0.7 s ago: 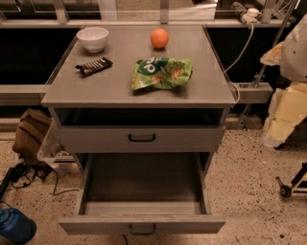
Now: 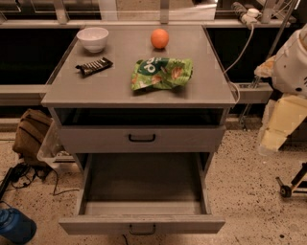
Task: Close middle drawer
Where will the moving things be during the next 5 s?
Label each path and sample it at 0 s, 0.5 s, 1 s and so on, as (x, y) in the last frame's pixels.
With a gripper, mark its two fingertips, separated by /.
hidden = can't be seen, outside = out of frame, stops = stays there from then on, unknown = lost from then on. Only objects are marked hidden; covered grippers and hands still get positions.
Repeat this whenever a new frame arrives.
robot gripper: (256, 72)/(265, 152) (247, 90)/(258, 165) (237, 114)/(247, 188) (222, 143)/(233, 215) (216, 153)/(228, 223) (209, 169)/(221, 237) (204, 181)/(216, 243) (199, 192)/(211, 243) (195, 204)/(209, 243) (191, 217)/(205, 243) (186, 223)/(198, 243)

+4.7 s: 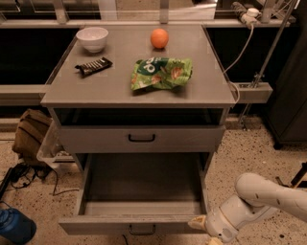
gray drawer with black handle: (142, 193) (142, 191) (142, 189) (142, 186) (143, 178) (143, 177) (143, 160) stops
robot gripper: (189, 223)/(202, 243) (185, 223)/(195, 243) (181, 222)/(189, 243) (179, 219)/(183, 243) (179, 210)/(179, 243) (177, 206)/(176, 243) (173, 185)/(171, 223) (173, 181)/(170, 218) (192, 183)/(185, 224) (221, 189)/(207, 234) (255, 185)/(233, 239)

